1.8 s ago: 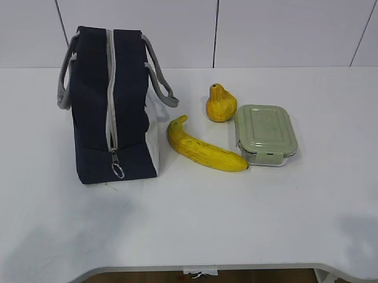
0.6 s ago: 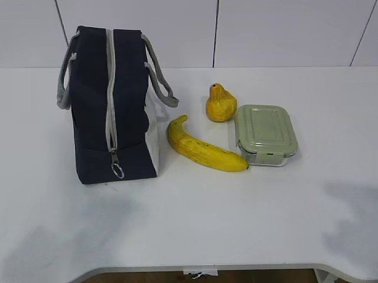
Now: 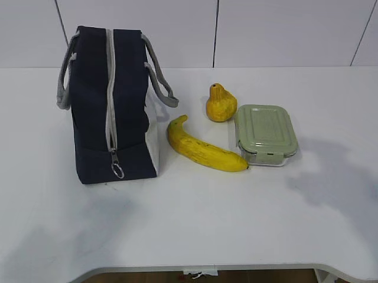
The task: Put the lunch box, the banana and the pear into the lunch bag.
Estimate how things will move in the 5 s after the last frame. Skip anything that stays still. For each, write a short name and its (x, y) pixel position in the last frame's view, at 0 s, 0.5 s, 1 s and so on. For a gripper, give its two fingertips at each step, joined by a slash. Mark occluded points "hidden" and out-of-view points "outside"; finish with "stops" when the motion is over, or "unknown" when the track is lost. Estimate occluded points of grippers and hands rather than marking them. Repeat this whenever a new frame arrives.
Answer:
robot's right gripper: outside (362, 149)/outside (358, 129)/(372, 142) (349, 121)/(362, 135) (333, 114)/(348, 135) (308, 118)/(321, 138) (285, 125)/(298, 144) (276, 124)/(287, 143) (274, 123)/(285, 142) (273, 124)/(285, 143) (271, 127)/(282, 146)

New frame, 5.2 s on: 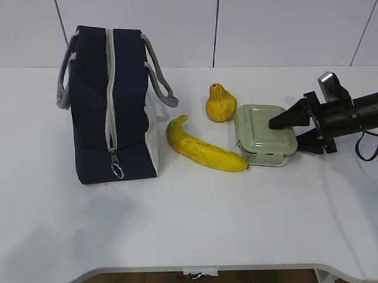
green-lidded lunch box: (266, 134) (263, 132) (261, 130) (259, 128) (268, 118) (272, 97) (261, 69) (253, 28) (200, 15) (152, 13) (130, 28)
robot's left gripper: outside outside outside outside outside outside outside outside/(16, 68) (50, 75)/(67, 63) (84, 91)/(93, 86) (87, 91)/(87, 91)
robot's right gripper: (271, 128)/(282, 146) (272, 128)/(280, 141) (272, 127)/(279, 140) (271, 122)/(278, 135) (280, 117)/(289, 130) (284, 88)/(293, 103) (274, 60)/(284, 77) (275, 8)/(282, 31) outside/(232, 17) outside/(181, 22) (141, 5)/(154, 29)

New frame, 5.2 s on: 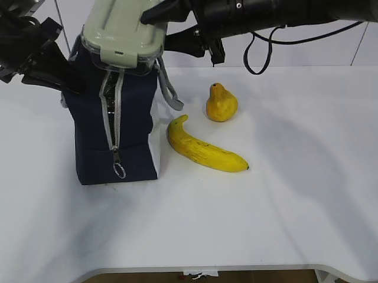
navy lunch bag: (115, 107) (118, 108) (118, 108) (115, 110) (113, 114) (111, 114) (109, 112) (108, 110) stops
green-lidded lunch box: (125, 33) (148, 60) (130, 72) (116, 89) (113, 104) (111, 113) (111, 118) (109, 122) stops
robot's left gripper: (86, 92)/(87, 91) (86, 92)/(86, 92) (87, 91)/(87, 91) (89, 89)/(89, 89) (70, 106)/(70, 106) (69, 106)/(69, 106) (69, 106)/(69, 106) (65, 108)/(66, 108) (65, 109)/(65, 109) stops
robot's right gripper: (141, 18)/(154, 40) (171, 56)/(185, 69) (138, 63)/(155, 75) (120, 78)/(136, 88) (122, 102)/(137, 110) (122, 108)/(137, 117) (117, 88)/(142, 97) (130, 42)/(158, 50) (167, 38)/(196, 38) (205, 104)/(228, 92) (199, 139)/(220, 126)

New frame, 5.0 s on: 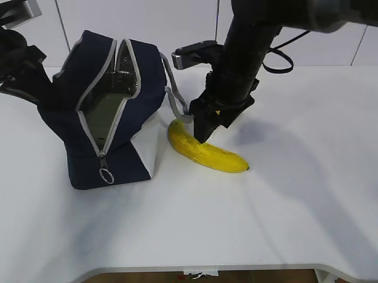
navy lunch bag: (107, 110) (107, 110) (106, 110) (106, 110) (105, 110) (103, 111) (101, 111) (102, 111) (111, 107) (127, 98) (124, 102)
yellow banana: (204, 150) (204, 150) (204, 150) (206, 151) (210, 148) (208, 137) (221, 94) (265, 47) (203, 32) (128, 19) (122, 63)
robot's left gripper: (63, 110)/(63, 110) (62, 110)/(63, 110) (62, 110)/(63, 110) (62, 110)/(63, 110) (62, 110)/(63, 110) (62, 110)/(63, 110) (62, 110)/(62, 110) (62, 110)/(62, 110) (83, 95)/(83, 95) (102, 72)/(102, 72) (93, 84)/(94, 83)
robot's right gripper: (199, 139)/(220, 126) (194, 150)/(214, 137) (195, 160)/(214, 146) (197, 160)/(213, 148) (206, 166)/(216, 159) (196, 147)/(208, 142) (204, 103)/(217, 98) (255, 56)/(269, 47) (178, 20)/(195, 22) outside/(124, 4) (112, 69)/(126, 73)

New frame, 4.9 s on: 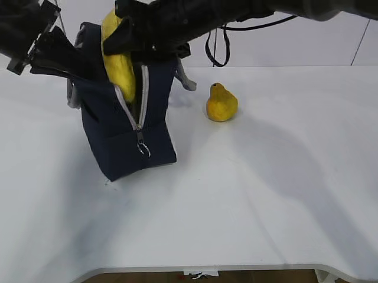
navy lunch bag: (124, 101) (123, 107) (118, 109) (116, 110) stops
yellow banana: (119, 57) (131, 83) (120, 106) (119, 108) stops
yellow pear: (221, 104) (221, 104) (221, 104) (221, 104) (221, 104) (221, 104) (221, 104) (222, 104) (223, 103) (225, 87) (181, 39)
robot's left gripper: (97, 78)/(98, 78) (87, 89)/(87, 89) (82, 93)/(82, 93) stops
robot's right gripper: (106, 51)/(120, 58) (125, 86)/(138, 87) (123, 73)/(146, 75) (197, 63)/(221, 60) (207, 67)/(230, 66) (205, 88)/(225, 86) (205, 89)/(225, 87) (206, 92)/(225, 90) (212, 92)/(225, 90) (217, 79)/(228, 77) (189, 8)/(201, 12)

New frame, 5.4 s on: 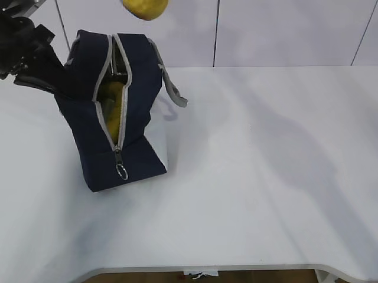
navy lunch bag: (114, 111) (114, 110) (115, 110) (115, 110) (115, 110) (115, 110) (117, 110) (146, 102) (180, 98) (205, 98) (211, 101)
yellow banana: (116, 109) (116, 109) (119, 110) (120, 107) (120, 106) (120, 106) (122, 103) (150, 97) (183, 92) (204, 88) hidden
yellow pear: (145, 1) (117, 40) (119, 70) (117, 84) (114, 89) (115, 89) (115, 89) (140, 91) hidden hidden hidden
robot's left gripper: (79, 96)/(79, 96) (81, 94)/(81, 94) (82, 94)/(82, 94) (81, 94)/(81, 94) (81, 95)/(81, 94) (81, 95)/(81, 94) (81, 94)/(81, 94) (111, 84)/(111, 84) (165, 69)/(165, 69) (200, 86)/(200, 86) (203, 87)/(211, 83)
robot's right gripper: outside (112, 7)/(124, 15) (123, 47)/(135, 52) (128, 32)/(149, 42) (147, 40)/(167, 47) (147, 68)/(166, 75) (151, 77)/(152, 77) (184, 55)/(184, 55) (219, 36)/(219, 36) (220, 41)/(222, 41) (207, 43)/(229, 43)

